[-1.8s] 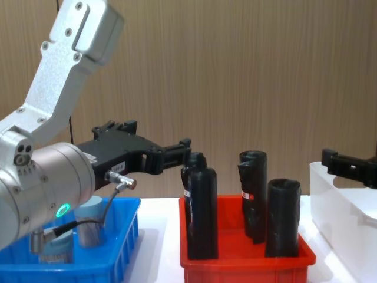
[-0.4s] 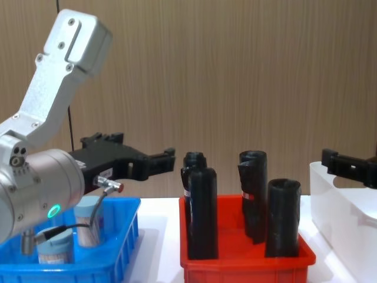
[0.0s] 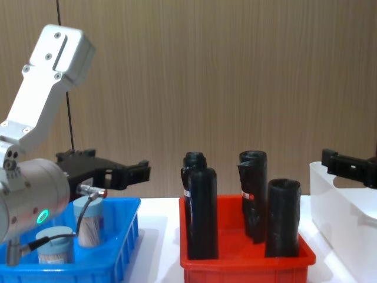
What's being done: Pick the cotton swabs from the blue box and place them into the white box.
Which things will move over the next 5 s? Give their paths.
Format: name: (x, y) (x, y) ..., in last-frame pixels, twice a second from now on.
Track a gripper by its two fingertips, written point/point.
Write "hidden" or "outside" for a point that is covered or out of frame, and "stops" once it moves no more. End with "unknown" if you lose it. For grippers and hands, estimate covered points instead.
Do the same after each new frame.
cotton swab jar with blue lid: (57, 254) (57, 254) (57, 254) (57, 254) (57, 254) (57, 253) (57, 253) (67, 234) (85, 209) (95, 213) (110, 216)
left gripper: (145, 171)/(91, 156) (110, 198)/(50, 189) (87, 221)/(25, 213) (87, 228)/(28, 221) (87, 235)/(31, 229) (85, 240)/(34, 236) (80, 244)/(37, 239) (88, 227)/(49, 222) (102, 201)/(65, 195) (112, 203)/(76, 197) (125, 206)/(90, 198)

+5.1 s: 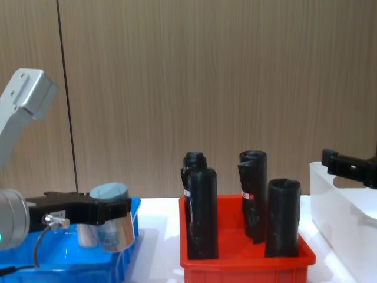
cotton swab jar with blue lid: (113, 217) (126, 210) (143, 206) (159, 204) (177, 200) (189, 190) (197, 188) (203, 189) (207, 189) stops
left gripper: (128, 206)/(93, 199) (141, 199)/(105, 191) (156, 195)/(120, 188) (170, 193)/(135, 186) (185, 188)/(151, 181) (196, 178)/(162, 172) (204, 176)/(170, 169) (210, 177)/(176, 170) (214, 178)/(180, 170) stops
right gripper: (326, 159)/(376, 148) (326, 159)/(376, 148) (326, 159)/(376, 148) (326, 159)/(376, 148) (326, 159)/(376, 148) (326, 159)/(376, 148) (324, 159)/(376, 148) (322, 160)/(375, 149) (311, 166)/(362, 150) (280, 180)/(326, 155) (242, 197)/(281, 166)

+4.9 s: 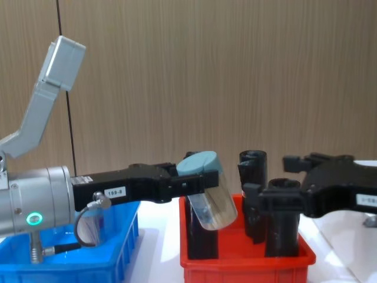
cotton swab jar with blue lid: (207, 190) (207, 190) (207, 190) (207, 190) (207, 190) (207, 190) (209, 187) (210, 185) (211, 182) (255, 175) (298, 167)
left gripper: (214, 179)/(181, 170) (214, 179)/(181, 170) (214, 179)/(181, 170) (214, 179)/(181, 170) (214, 179)/(181, 170) (214, 179)/(181, 170) (216, 179)/(184, 169) (217, 180)/(187, 168) (219, 181)/(190, 167) stops
right gripper: (247, 195)/(287, 164) (220, 206)/(256, 173) (201, 217)/(235, 182) (200, 224)/(233, 189) (204, 229)/(236, 194) (199, 226)/(229, 192) (199, 222)/(227, 191) (199, 217)/(224, 189) (199, 213)/(222, 188) (237, 203)/(265, 181) (275, 193)/(307, 174)

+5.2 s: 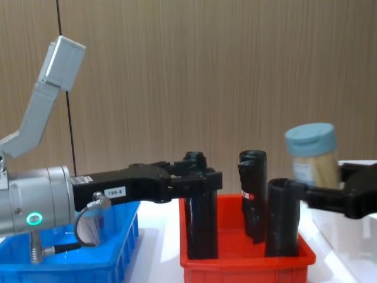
cotton swab jar with blue lid: (315, 165) (359, 145) (376, 141) hidden hidden hidden hidden hidden hidden hidden hidden
left gripper: (219, 180)/(191, 166) (219, 180)/(191, 166) (219, 180)/(191, 166) (219, 180)/(191, 166) (219, 181)/(189, 167) (214, 183)/(182, 166) (206, 185)/(170, 164) (202, 176)/(159, 154) (195, 165)/(145, 141) (188, 152)/(133, 129) (187, 151)/(132, 129)
right gripper: (290, 189)/(325, 172) (338, 168)/(362, 155) (368, 158)/(376, 149) (372, 166)/(376, 157) (370, 171)/(376, 162) (360, 172)/(376, 163) (345, 173)/(376, 163) (332, 167)/(376, 157) (326, 159)/(376, 148) stops

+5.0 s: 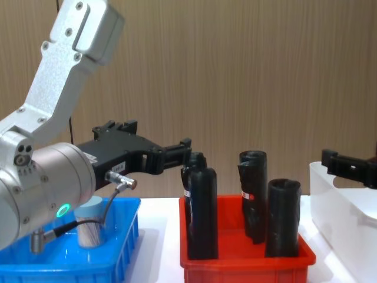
black garbage bag roll: (283, 228) (283, 228) (283, 228) (282, 227) (279, 227) (275, 221) (278, 188) (310, 127) (354, 103) (369, 131) (373, 169)
right gripper: (325, 159)/(376, 148) (309, 177)/(361, 164) (281, 202)/(327, 184) (265, 208)/(307, 191) (258, 208)/(294, 194) (259, 198)/(286, 188) (266, 158)/(293, 149) (303, 94)/(329, 89) (348, 73)/(373, 69) (362, 103)/(376, 100) (361, 136)/(376, 131)

